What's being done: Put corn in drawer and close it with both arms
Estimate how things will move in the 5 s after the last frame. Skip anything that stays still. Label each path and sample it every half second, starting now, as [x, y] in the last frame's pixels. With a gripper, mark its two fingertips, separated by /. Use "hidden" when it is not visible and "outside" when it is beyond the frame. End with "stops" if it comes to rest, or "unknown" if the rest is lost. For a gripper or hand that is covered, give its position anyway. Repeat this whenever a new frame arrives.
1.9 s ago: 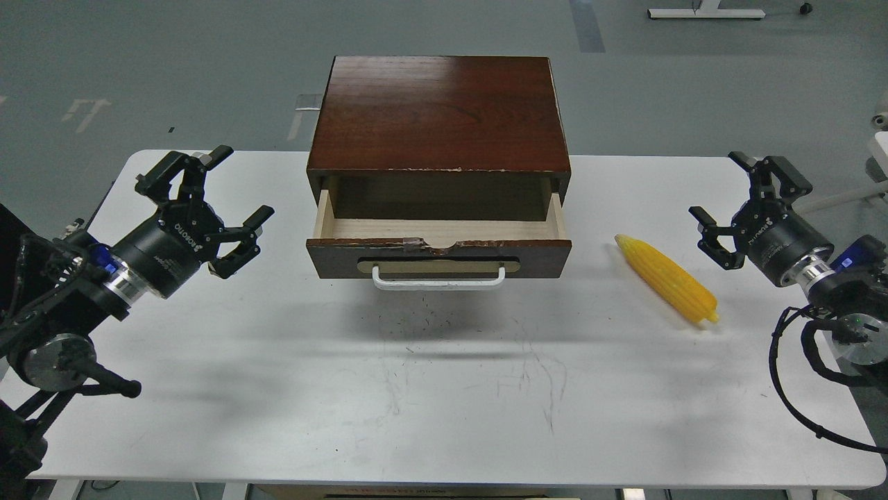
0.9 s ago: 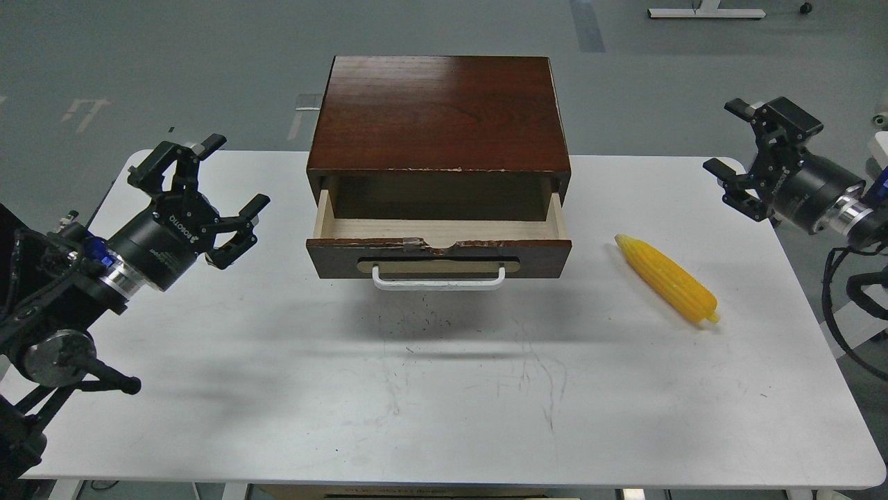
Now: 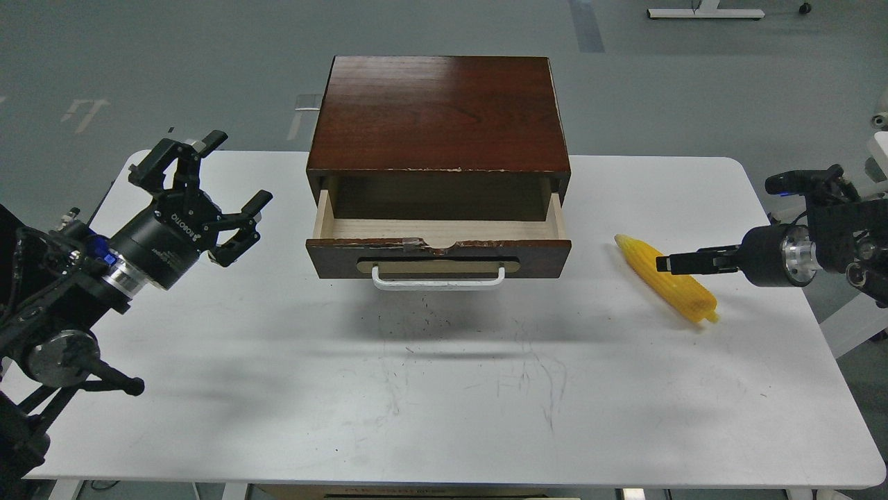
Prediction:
yellow corn cob: [667, 279] [667, 279] [667, 279] [659, 231] [587, 101] [526, 129] [465, 160] [429, 186] [428, 196] [444, 231] [444, 231]
robot's left gripper: [221, 131]/[265, 186] [221, 131]/[265, 186] [222, 137]/[265, 192] [229, 142]/[269, 196] [213, 127]/[256, 182] stops
robot's right gripper: [661, 266]/[703, 263] [656, 277]/[697, 268] [668, 288]/[683, 284] [668, 239]/[670, 238] [597, 111]/[599, 110] [484, 142]/[486, 140] [461, 167]/[462, 163] [451, 196]/[455, 185] [447, 219]/[460, 177] [433, 188]/[458, 135] [522, 38]/[555, 60]

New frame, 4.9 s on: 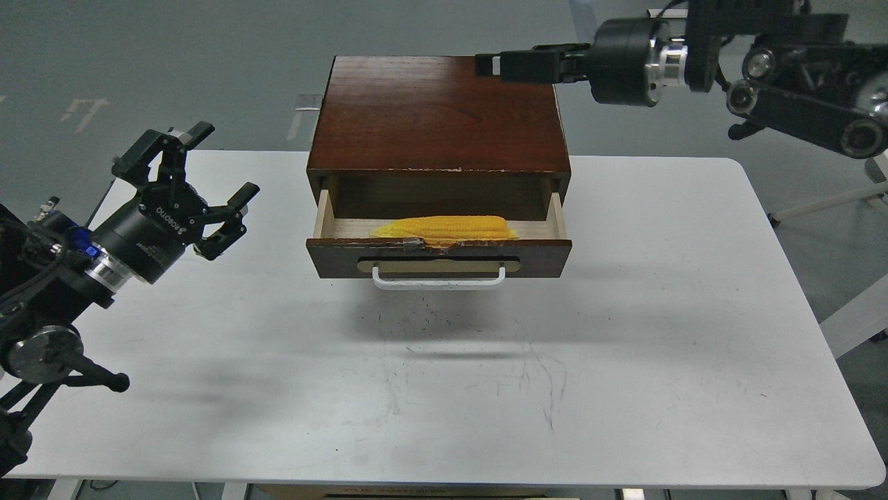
yellow corn cob: [444, 231] [444, 231] [444, 231] [444, 231] [444, 231] [444, 231] [444, 231] [444, 231] [442, 222] [439, 205] [438, 193]
wooden drawer with white handle: [438, 232] [438, 232] [438, 232] [438, 232] [438, 232] [438, 232] [438, 232] [438, 232] [437, 225] [436, 215] [436, 205]
robot's left gripper: [207, 122]/[252, 178] [211, 126]/[256, 181] [209, 126]/[255, 181] [277, 80]/[294, 124] [475, 284]/[456, 266] [478, 355]/[478, 355] [458, 324]/[458, 324] [437, 295]/[437, 295] [433, 282]/[433, 282] [430, 272]/[430, 272] [418, 257]/[418, 257]
robot's right gripper: [495, 57]/[535, 62] [656, 53]/[637, 109] [691, 120]/[655, 172] [683, 134]/[648, 185] [685, 137]/[652, 188] [686, 144]/[654, 195] [684, 146]/[652, 197] [681, 146]/[649, 197] [679, 148]/[648, 199] [677, 154]/[646, 204] [679, 158]/[648, 208]

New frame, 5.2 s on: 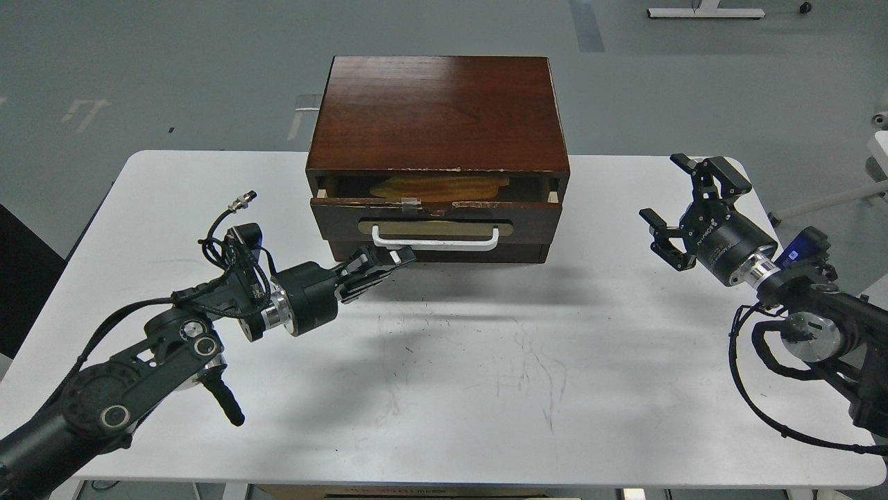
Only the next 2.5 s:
wooden drawer with white handle: [436, 199] [437, 189] [437, 182] [437, 175] stops
robot's left gripper: [412, 247]/[412, 247] [405, 236]/[405, 236] [397, 231]/[397, 231] [394, 219]/[394, 219] [401, 232]/[401, 232] [380, 184]/[382, 227]

